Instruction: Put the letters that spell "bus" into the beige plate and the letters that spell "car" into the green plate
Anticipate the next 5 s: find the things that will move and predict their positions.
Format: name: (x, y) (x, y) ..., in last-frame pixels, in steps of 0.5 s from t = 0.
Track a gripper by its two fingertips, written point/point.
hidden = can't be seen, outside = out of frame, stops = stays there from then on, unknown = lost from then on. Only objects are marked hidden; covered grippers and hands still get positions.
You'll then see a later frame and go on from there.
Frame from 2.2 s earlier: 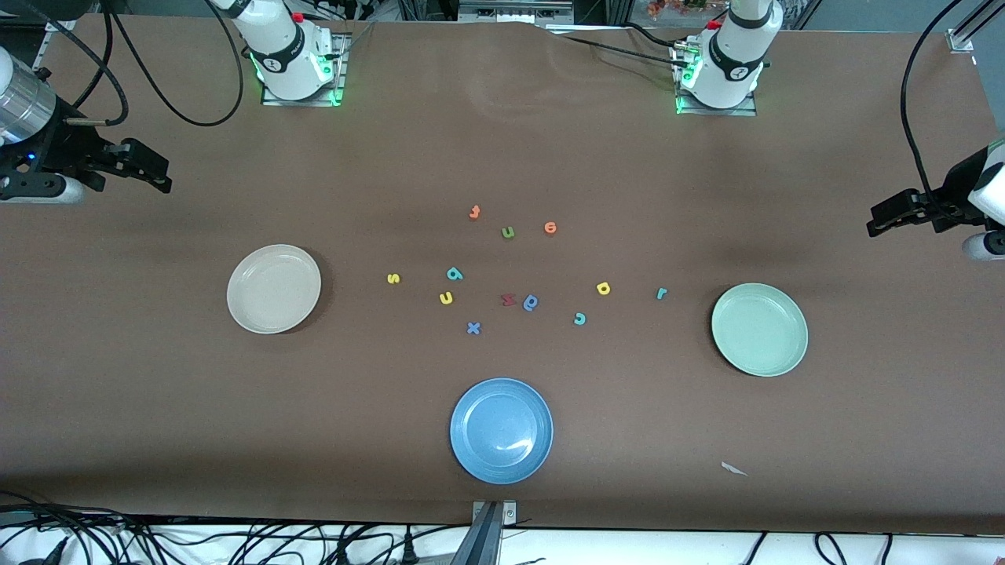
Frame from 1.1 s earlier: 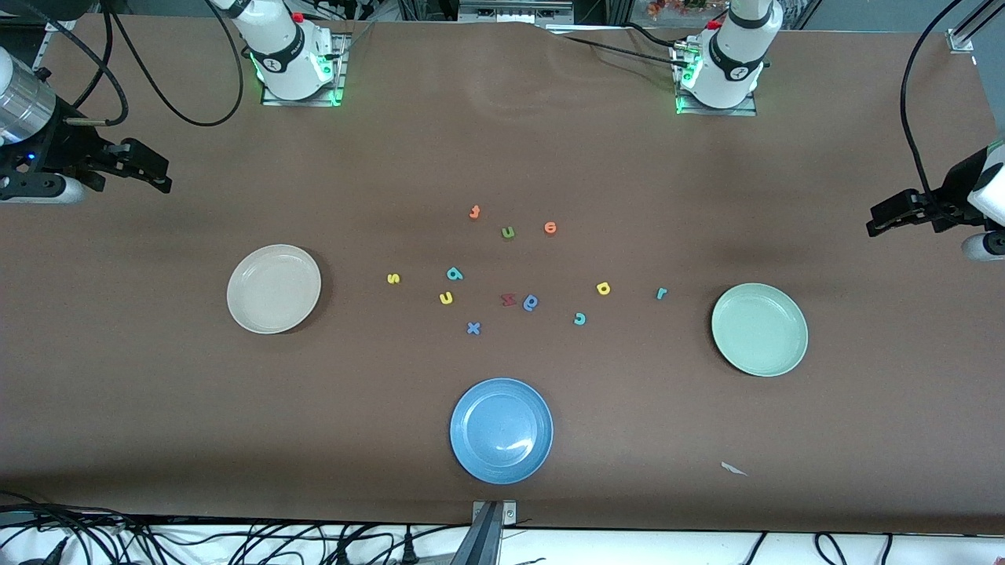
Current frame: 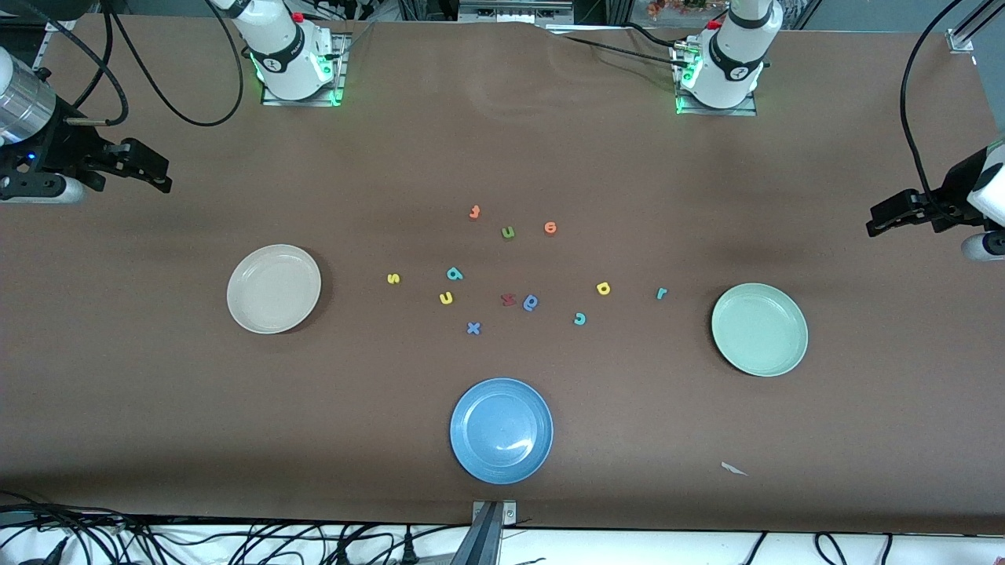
robot's left gripper: (870, 230)/(931, 226) (870, 230)/(931, 226) (870, 230)/(931, 226) (871, 230)/(931, 226) (871, 230)/(932, 226) (871, 230)/(932, 226) (871, 230)/(932, 226) (869, 231)/(930, 227) (793, 272)/(847, 269) (693, 285)/(737, 284) (646, 284)/(687, 288)
robot's right gripper: (106, 186)/(166, 187) (106, 186)/(166, 187) (106, 186)/(166, 187) (106, 186)/(166, 187) (106, 186)/(166, 187) (106, 186)/(166, 187) (106, 186)/(166, 187) (129, 184)/(189, 183) (194, 207)/(249, 204) (303, 247)/(348, 250) (358, 271)/(387, 273)

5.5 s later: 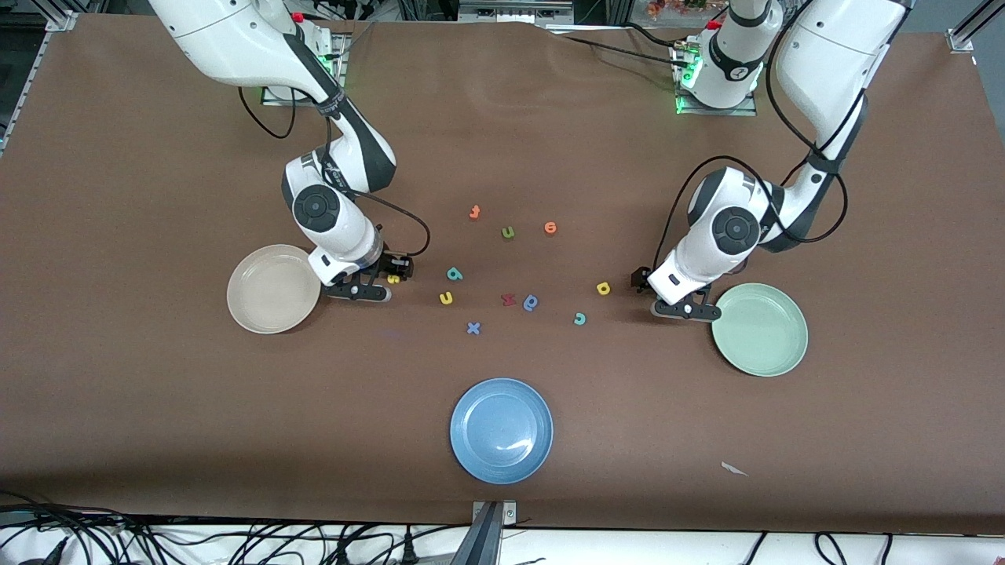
yellow letter s: (393, 278) (393, 278) (386, 281) (375, 286) hidden hidden hidden (305, 292) stops
robot's left gripper: (641, 289)/(679, 293) (644, 291)/(677, 293) (648, 291)/(663, 292) (652, 292)/(660, 293) (694, 300)/(702, 300) (757, 309)/(778, 312) (668, 315)/(710, 310) (607, 310)/(644, 296) (592, 303)/(624, 288) (590, 298)/(615, 284) (596, 296)/(609, 290)
robot's right gripper: (376, 275)/(402, 277) (379, 277)/(403, 280) (386, 281)/(397, 282) (336, 291)/(348, 291) (283, 292)/(298, 290) (291, 297)/(333, 295) (379, 296)/(419, 300) (410, 293)/(450, 295) (429, 295)/(454, 296) (435, 299)/(452, 300) (437, 303)/(450, 302)

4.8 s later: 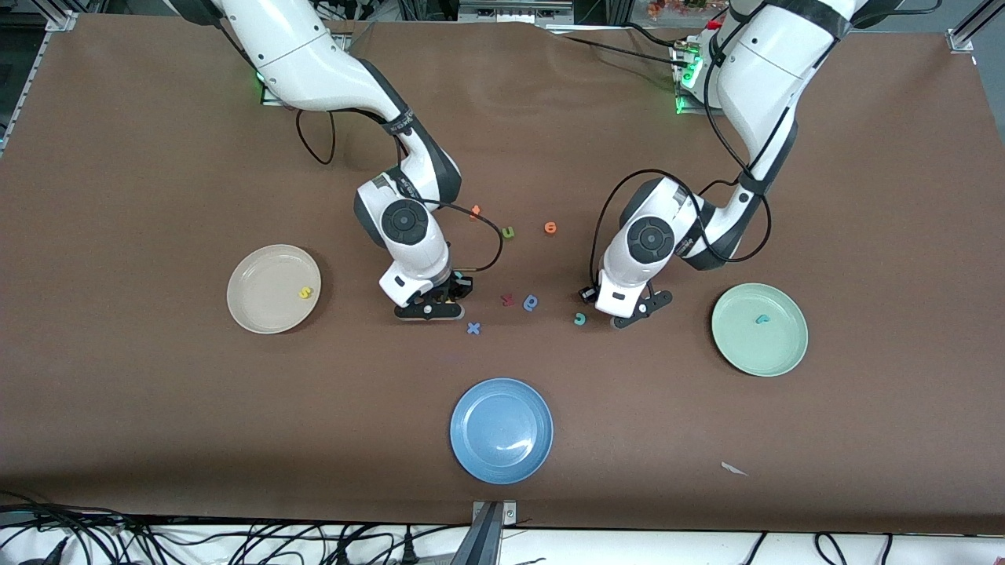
robot's left gripper: (592, 297)/(611, 287) (598, 296)/(608, 290) (645, 305)/(656, 300) (742, 317)/(755, 316) (731, 321)/(764, 317) (637, 343)/(678, 329) (579, 338)/(614, 320) (571, 333)/(603, 316) (569, 328)/(594, 314) (574, 325)/(588, 317) (578, 324)/(589, 317)
robot's right gripper: (438, 301)/(451, 301) (427, 311)/(440, 311) (341, 318)/(355, 316) (273, 287)/(287, 285) (255, 277)/(287, 272) (315, 262)/(357, 267) (403, 245)/(437, 259) (438, 255)/(465, 274) (441, 267)/(463, 284) (444, 270)/(460, 282) (445, 276)/(457, 284)

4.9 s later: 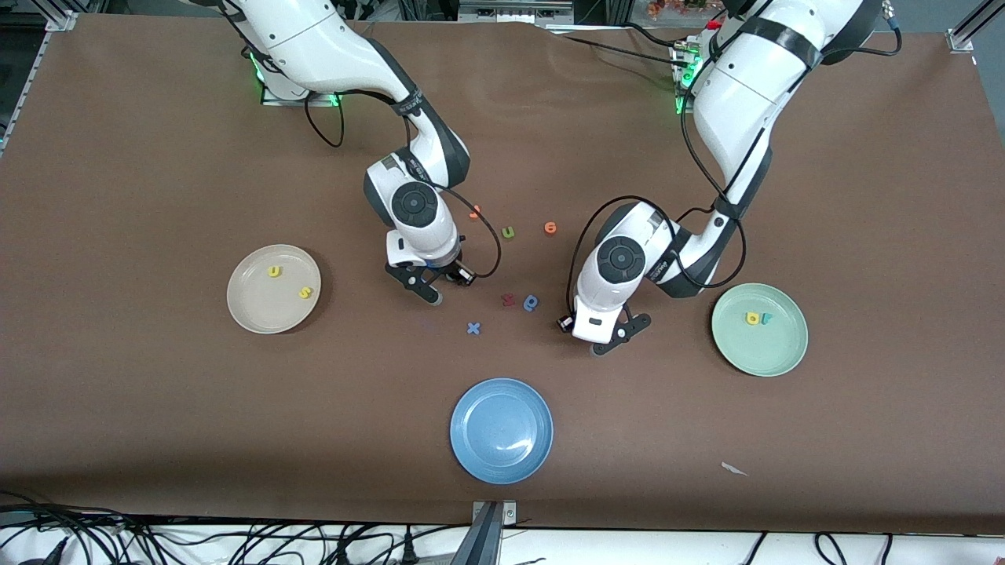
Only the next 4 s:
robot's left gripper: (576, 324)/(586, 318) (653, 332)/(664, 326) (756, 322)/(771, 321) (763, 328)/(807, 324) (811, 313)/(861, 303) (848, 292)/(902, 285) (903, 225)/(972, 222) (895, 221)/(963, 219) (894, 221)/(961, 219)
robot's right gripper: (446, 273)/(458, 282) (396, 286)/(410, 293) (286, 288)/(303, 290) (246, 288)/(273, 287) (230, 282)/(277, 279) (222, 262)/(273, 257) (125, 236)/(186, 231) (88, 194)/(149, 195) (83, 195)/(144, 196)

